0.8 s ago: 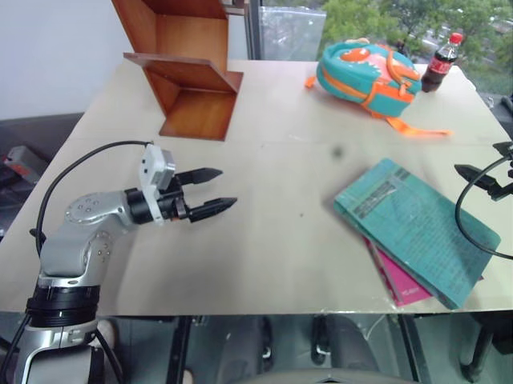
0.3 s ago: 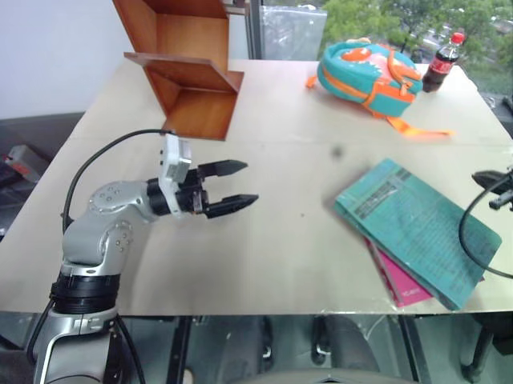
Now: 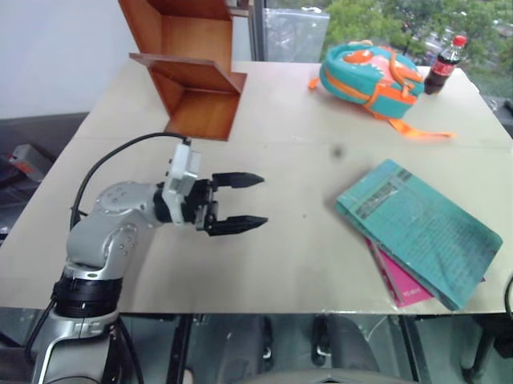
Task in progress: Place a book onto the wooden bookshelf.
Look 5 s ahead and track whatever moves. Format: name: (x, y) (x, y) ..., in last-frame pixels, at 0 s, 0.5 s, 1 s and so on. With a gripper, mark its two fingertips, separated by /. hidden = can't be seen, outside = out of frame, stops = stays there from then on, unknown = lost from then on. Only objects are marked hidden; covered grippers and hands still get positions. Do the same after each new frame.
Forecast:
teal book: (418, 226) (418, 226) (378, 188) (354, 160) (349, 159) (344, 159) (336, 163) stops
pink book: (411, 243) (411, 243) (375, 200) (351, 172) (347, 171) (344, 170) (344, 170) (344, 170) (344, 170) (347, 171) (349, 171)
left gripper: (265, 180)/(269, 219) (273, 178)/(275, 216) (272, 175)/(277, 213) (271, 173)/(278, 210) (270, 170)/(279, 206) (267, 168)/(278, 204) (262, 169)/(274, 205) (256, 171)/(269, 202) (258, 177)/(273, 198) (280, 176)/(290, 184) (301, 174)/(307, 170)
right gripper: outside (477, 294)/(482, 292) (406, 239)/(410, 235) (387, 221)/(391, 218) (386, 176)/(389, 173) (380, 140)/(383, 137) (361, 138)/(365, 136) (372, 150)/(383, 142) (385, 179)/(412, 158) (376, 196)/(405, 170) (366, 213)/(399, 182)

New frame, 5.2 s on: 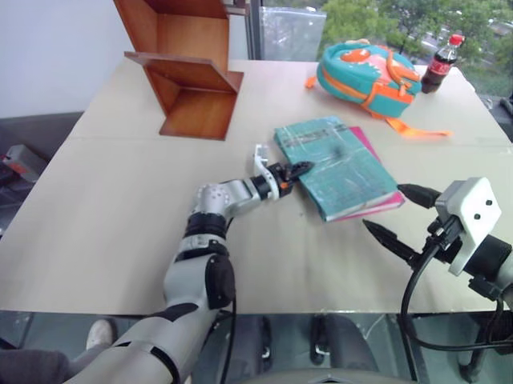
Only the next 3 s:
teal book: (335, 164) (326, 116) (281, 3) (176, 36) (175, 42) (176, 44) (180, 48)
left gripper: (309, 174)/(314, 165) (305, 127)/(309, 121) (281, 10)/(285, 0) (181, 10)/(181, 0) (191, 31)/(193, 27) (208, 57)/(213, 61) (240, 105)/(247, 110)
right gripper: (362, 219)/(397, 186) (358, 200)/(392, 166) (350, 189)/(382, 155) (345, 169)/(378, 133) (339, 149)/(375, 110) (331, 140)/(368, 99) (330, 145)/(366, 104)

